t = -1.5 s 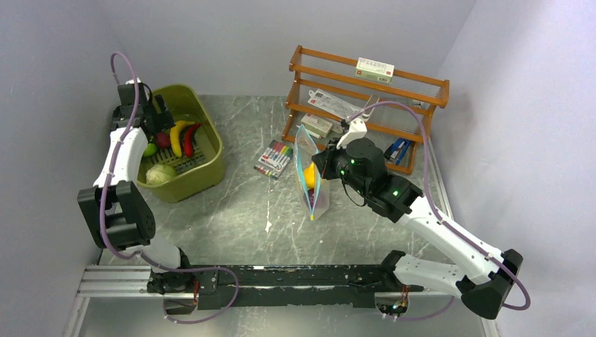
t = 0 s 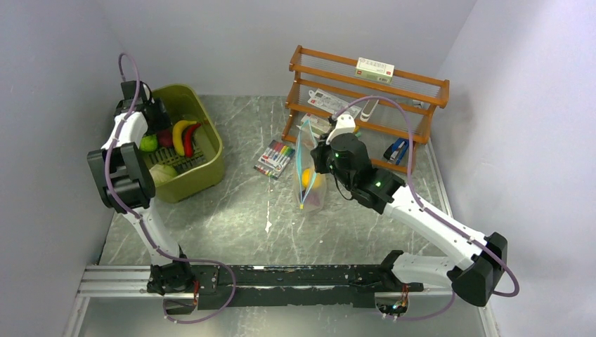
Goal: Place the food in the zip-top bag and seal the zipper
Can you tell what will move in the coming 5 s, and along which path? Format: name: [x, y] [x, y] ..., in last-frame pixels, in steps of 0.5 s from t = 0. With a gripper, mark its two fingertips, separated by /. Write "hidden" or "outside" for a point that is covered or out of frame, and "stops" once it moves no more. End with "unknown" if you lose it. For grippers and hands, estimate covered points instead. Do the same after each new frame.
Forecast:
clear zip-top bag with blue zipper: [311, 168] [309, 166] [313, 168] [314, 170] [314, 171] [316, 174] [315, 177] [313, 178] [338, 181] [335, 187] [316, 188]
magenta sweet potato: [165, 138] [165, 138] [166, 138] [165, 139] [165, 140] [167, 137] [169, 124] [194, 121] [229, 137] [255, 160] [269, 177]
yellow bell pepper: [311, 179] [310, 169] [312, 171] [313, 173] [314, 173] [316, 177] [315, 181] [315, 185] [343, 185] [345, 190] [330, 191]
purple onion: [313, 195] [308, 189] [311, 191] [312, 193] [313, 193] [315, 196] [314, 200] [319, 205] [346, 206] [351, 210] [334, 214]
robot's left gripper: [154, 133]/[170, 127] [159, 131]/[174, 126] [159, 135]/[173, 131] [159, 137]/[172, 132] [159, 138]/[172, 134] [163, 136]/[174, 133] [164, 124]/[175, 120] [188, 121]/[198, 118] [233, 128]/[240, 129] [252, 156]/[256, 158] [268, 177]/[271, 179]
robot's right gripper: [312, 151]/[313, 151] [316, 150]/[316, 150] [318, 150]/[319, 150] [320, 152]/[320, 152] [322, 151]/[322, 151] [323, 156]/[324, 156] [320, 160]/[321, 160] [308, 159]/[309, 159] [345, 156]/[345, 156] [315, 178]/[315, 178] [297, 169]/[298, 170]

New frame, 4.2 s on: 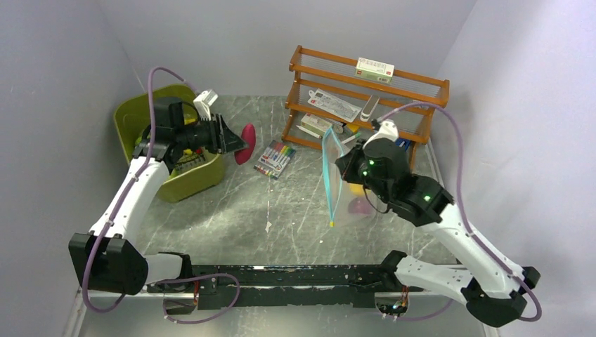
clear zip-top bag with blue zipper: [349, 182] [322, 192] [313, 187] [310, 186] [309, 186] [303, 186] [299, 185] [298, 186] [300, 187] [305, 187] [306, 186]
magenta sweet potato: [246, 144] [262, 173] [273, 179] [279, 178] [280, 172] [277, 172] [276, 173] [290, 187] [301, 197] stops
yellow bell pepper: [357, 185] [335, 194] [326, 190] [321, 190] [318, 190] [317, 188] [315, 188] stops
purple onion: [359, 207] [343, 213] [329, 213] [322, 210] [320, 210] [317, 209] stops
robot's left gripper: [242, 143]/[248, 144] [261, 172]/[264, 173] [273, 179]/[276, 180] [277, 178]/[281, 179] [279, 173]/[283, 171] [274, 173]/[280, 170] [272, 175]/[279, 173] [271, 176]/[282, 173] [266, 168]/[279, 167] [226, 126]/[250, 125] [164, 117]/[185, 110]
robot's right gripper: [337, 161]/[337, 161] [304, 174]/[305, 174] [295, 167]/[296, 167] [293, 166]/[294, 166] [293, 166]/[293, 166] [289, 164]/[290, 164] [286, 165]/[287, 165] [286, 166]/[287, 166] [288, 166]/[288, 166] [297, 170]/[297, 170] [302, 167]/[303, 167]

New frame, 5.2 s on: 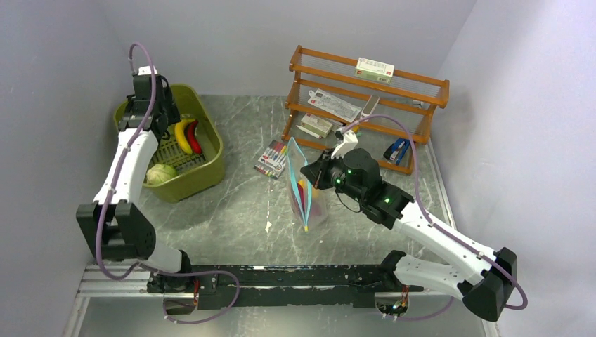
clear zip-top bag with blue zipper: [305, 185] [298, 177] [301, 175] [301, 174] [299, 172] [299, 171] [300, 173] [302, 174] [310, 174] [318, 171] [322, 181]
magenta sweet potato: [300, 196] [291, 189] [296, 187] [296, 188] [293, 187] [292, 186] [293, 187] [296, 188] [304, 187] [312, 185] [317, 190]
bright green round fruit: hidden hidden [147, 144] [147, 144] hidden hidden hidden [167, 124] [184, 106] [216, 118] [246, 136]
yellow bell pepper: [308, 190] [296, 179] [299, 177] [300, 178] [297, 178] [298, 176] [299, 177] [300, 178] [309, 179] [320, 176] [330, 184]
purple onion: [311, 209] [299, 200] [303, 198] [302, 200] [298, 199] [298, 198] [299, 199] [300, 199] [309, 199] [318, 197] [331, 203]
robot's left gripper: [149, 121]/[169, 116] [145, 128]/[165, 128] [134, 131]/[157, 131] [137, 138]/[160, 138] [134, 143]/[157, 143] [137, 146]/[157, 145] [142, 144]/[161, 144] [149, 124]/[169, 121] [180, 110]/[197, 106] [211, 120]/[222, 117] [248, 140]/[254, 140]
robot's right gripper: [302, 169]/[303, 168] [303, 156]/[303, 156] [304, 157]/[305, 157] [305, 156]/[305, 156] [305, 154]/[306, 154] [308, 154]/[308, 154] [309, 154]/[310, 154] [309, 156]/[310, 156] [314, 158]/[315, 158] [331, 142]/[332, 142] [312, 167]/[312, 167]

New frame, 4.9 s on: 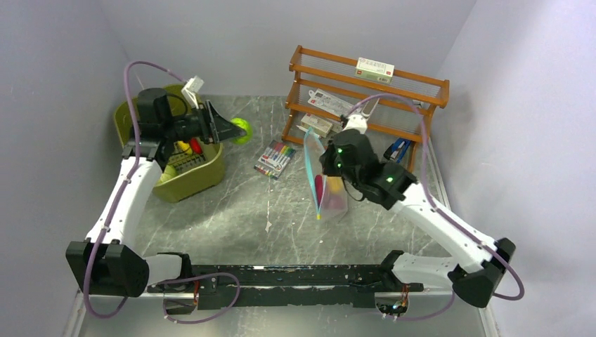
clear zip-top bag with blue zipper: [325, 180] [310, 186] [305, 185] [297, 184] [290, 183] [289, 183] [287, 181] [291, 180] [299, 181] [306, 182] [308, 182]
magenta sweet potato: [319, 189] [308, 196] [304, 196] [297, 196] [289, 197] [286, 198] [282, 194] [285, 192] [293, 194] [299, 195] [302, 195]
bright green round fruit: [240, 131] [271, 156] [279, 159] [280, 162] [279, 165] [291, 182] [297, 193] [301, 192] [309, 192] [316, 192] [318, 193]
yellow bell pepper: [332, 183] [321, 188] [317, 188] [312, 189] [306, 190] [305, 191] [298, 189] [296, 185] [300, 184] [307, 184] [310, 184]
purple onion: [333, 202] [322, 207] [317, 208] [308, 209] [298, 211] [297, 212] [291, 212] [293, 206] [300, 204] [308, 205] [310, 205]
robot's left gripper: [238, 132]/[245, 132] [272, 158]/[276, 157] [282, 162]/[287, 160] [277, 161]/[288, 160] [275, 166]/[288, 165] [274, 165]/[290, 165] [275, 161]/[291, 161] [276, 148]/[290, 151] [239, 119]/[260, 119] [175, 113]/[196, 106] [160, 129]/[175, 124]
robot's right gripper: [321, 158]/[321, 158] [294, 166]/[295, 166] [293, 163]/[294, 163] [290, 162]/[291, 162] [290, 160]/[290, 160] [292, 160]/[292, 160] [293, 159]/[293, 159] [299, 162]/[300, 162] [312, 158]/[312, 158] [316, 161]/[317, 161] [319, 162]/[320, 162]

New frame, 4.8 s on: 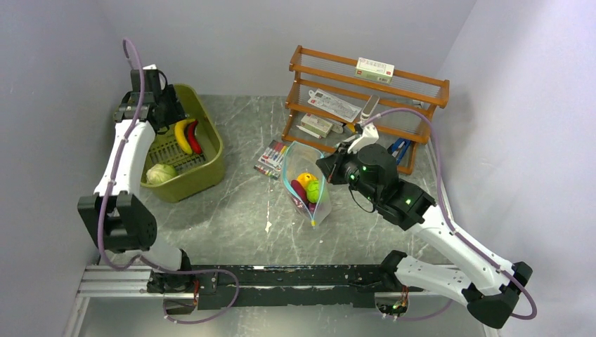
yellow banana: [183, 135] [183, 135] [183, 135] [182, 135] [181, 136] [181, 136] [174, 127] [182, 117] [225, 135] [261, 159] [274, 171]
purple onion: [309, 204] [310, 205] [308, 202] [308, 200] [309, 200] [310, 200] [308, 203] [300, 209] [301, 206] [301, 203] [296, 206]
robot's left gripper: [163, 122]/[180, 116] [165, 137]/[179, 133] [169, 129]/[180, 126] [174, 134]/[184, 131] [176, 133]/[183, 131] [175, 135]/[182, 133] [166, 125]/[174, 122] [173, 116]/[182, 113] [225, 127]/[230, 127] [268, 163]/[270, 163] [277, 169]/[280, 169]

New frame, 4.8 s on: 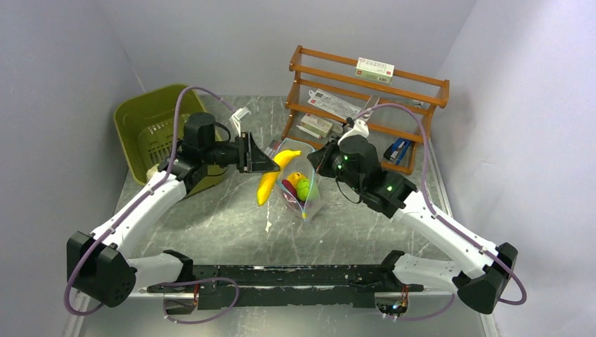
clear zip-top bag with blue zipper: [299, 178] [294, 179] [292, 180] [292, 180] [292, 182] [294, 183] [293, 184] [290, 186] [286, 188] [300, 186] [315, 183]
magenta sweet potato: [291, 191] [286, 194] [286, 193] [286, 193] [287, 195] [288, 198] [287, 199] [286, 200] [285, 201] [301, 200] [319, 199]
bright green round fruit: [306, 190] [303, 195] [302, 196] [303, 196] [304, 196] [305, 199] [304, 198] [303, 198] [301, 197] [316, 194] [333, 190]
yellow banana: [274, 173] [275, 168] [275, 166] [274, 168] [273, 169] [273, 167] [270, 166] [273, 172] [279, 181] [293, 182] [308, 181]
yellow bell pepper: [297, 182] [298, 186] [301, 187] [303, 188] [306, 188] [311, 191] [309, 189] [306, 189] [303, 188] [316, 185] [331, 182]
purple onion: [297, 202] [294, 212] [293, 214] [295, 214] [296, 215] [295, 217] [295, 217] [296, 217] [296, 218] [313, 215] [332, 213]
robot's left gripper: [276, 168]/[279, 168] [275, 164]/[280, 162] [274, 164]/[280, 162] [272, 167]/[277, 166] [271, 168]/[278, 167] [271, 164]/[278, 164] [265, 163]/[273, 163] [266, 163]/[278, 163] [274, 161]/[288, 161] [253, 137]/[272, 139] [198, 123]/[219, 120]
robot's right gripper: [309, 155]/[310, 155] [303, 158]/[303, 158] [300, 161]/[300, 161] [301, 160]/[301, 160] [300, 161]/[300, 161] [295, 162]/[295, 163] [296, 162]/[296, 162] [291, 161]/[292, 161] [291, 161]/[291, 161] [304, 158]/[305, 158] [325, 152]/[326, 152]

